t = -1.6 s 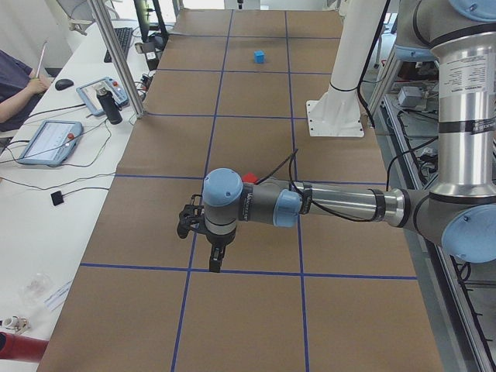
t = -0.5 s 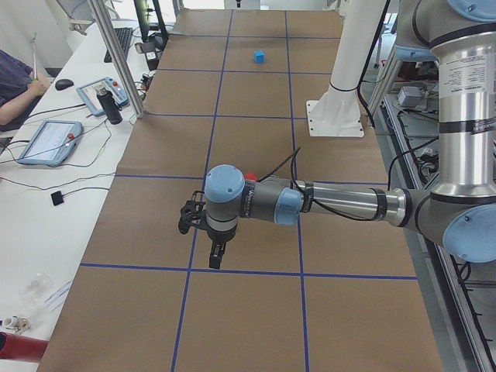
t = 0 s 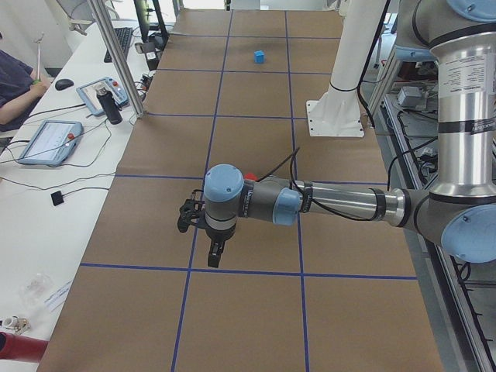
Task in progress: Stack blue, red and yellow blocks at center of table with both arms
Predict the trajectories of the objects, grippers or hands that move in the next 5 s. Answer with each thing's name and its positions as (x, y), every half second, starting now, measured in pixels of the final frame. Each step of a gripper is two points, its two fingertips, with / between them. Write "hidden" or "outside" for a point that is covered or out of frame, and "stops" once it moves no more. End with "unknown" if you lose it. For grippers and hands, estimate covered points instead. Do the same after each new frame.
blue block: (259, 57) (259, 57) (259, 57) (259, 57) (259, 57) (253, 57) (245, 58) (238, 64) (237, 83) (235, 102) (236, 111)
robot's left gripper: (215, 263)/(222, 236) (214, 261)/(222, 234) (213, 257)/(221, 231) stops
robot's right gripper: (229, 10)/(228, 5) (235, 33)/(232, 28) (247, 49)/(244, 43) (255, 56)/(252, 50) (261, 58)/(258, 52) (260, 59)/(258, 54) (256, 57)/(254, 54) (235, 66)/(234, 61) (228, 92)/(228, 87) (233, 109)/(233, 103) (237, 114)/(237, 108)

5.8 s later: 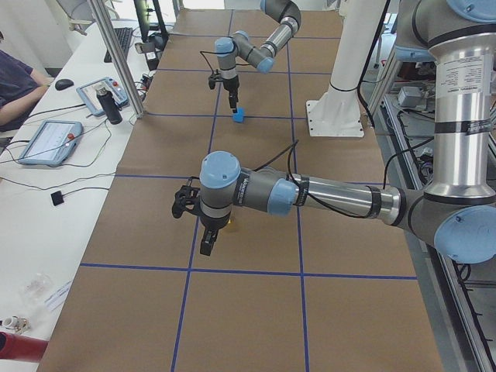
red block: hidden hidden (250, 182) (250, 182) (250, 182) (250, 182) (250, 181) (250, 179) (250, 176) (246, 150) (241, 124)
robot's left gripper: (207, 251)/(216, 225) (213, 206)/(218, 184) (236, 182)/(232, 163) (246, 180)/(237, 164) (252, 183)/(242, 168) (250, 185)/(240, 171) (249, 188)/(240, 175) (251, 189)/(242, 176) (252, 181)/(246, 173) (248, 158)/(244, 150) (240, 127)/(239, 120)
robot's right gripper: (235, 113)/(236, 103) (222, 85)/(224, 77) (217, 64)/(217, 55) (218, 54)/(217, 46) stops

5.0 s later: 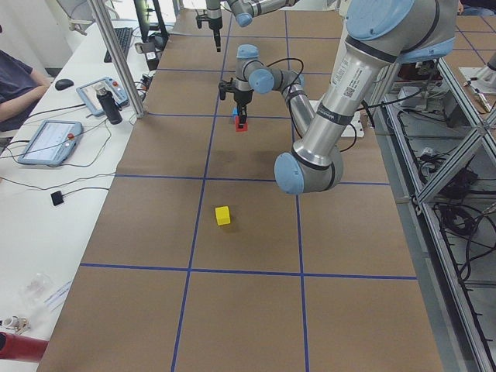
red block: (241, 124) (240, 118) (239, 112) (239, 106) (239, 106) (239, 106) (239, 106) (239, 106) hidden hidden (239, 106)
robot's left gripper: (240, 129)/(239, 122) (236, 116)/(237, 109) (234, 111)/(235, 104) (237, 110)/(238, 104) (237, 110)/(238, 104) (238, 111)/(240, 100) (236, 105)/(239, 94) (223, 114)/(225, 101) (211, 153)/(212, 138) (214, 193)/(216, 176) (214, 217)/(214, 198)

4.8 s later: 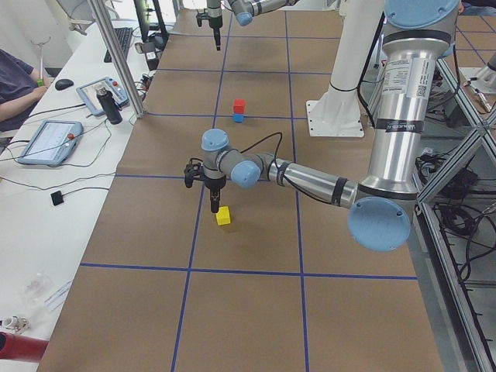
yellow block: (223, 215) (223, 215) (223, 215) (223, 215) (223, 215) (223, 215) (223, 215) (223, 215) (223, 204) (225, 176) (228, 131)
robot's left gripper: (215, 212)/(216, 193) (214, 221)/(214, 202) (216, 224)/(215, 205) (218, 225)/(218, 206) (221, 230)/(221, 212) (221, 230)/(221, 211) (224, 226)/(224, 208) (226, 225)/(226, 208) (227, 217)/(227, 206) (222, 176)/(223, 166) (229, 122)/(230, 114)

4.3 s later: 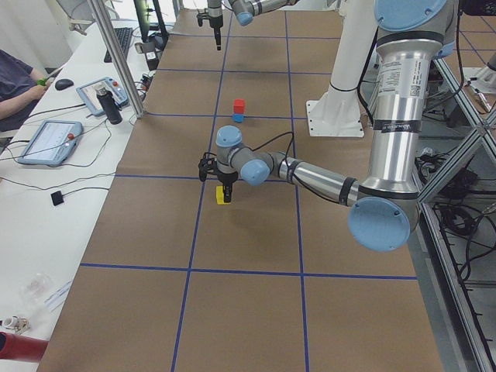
yellow block: (223, 195) (227, 150) (230, 105) (232, 96) (234, 92) (235, 95) stops
robot's left gripper: (227, 201)/(227, 190) (223, 137)/(224, 129) (233, 107)/(234, 100) (236, 96)/(237, 89) (237, 98)/(239, 91) (238, 101)/(239, 94) stops

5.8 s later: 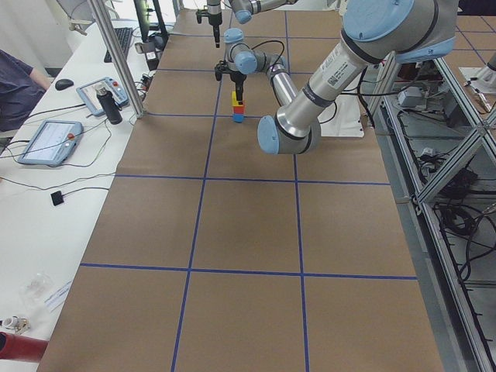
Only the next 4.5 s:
robot's left gripper: (241, 105)/(242, 93) (242, 99)/(244, 86) (227, 121)/(232, 107) (199, 175)/(207, 158) (182, 254)/(194, 229) (189, 279)/(201, 252) (191, 275)/(199, 248) (199, 271)/(206, 243) stops
robot's right gripper: (218, 48)/(218, 40) (217, 46)/(216, 38) (216, 44)/(215, 36) (213, 27)/(213, 19) (220, 11)/(222, 5) (232, 10)/(233, 4) (234, 10)/(236, 4) (235, 9)/(237, 3) (237, 9)/(240, 3) (239, 7)/(242, 1)

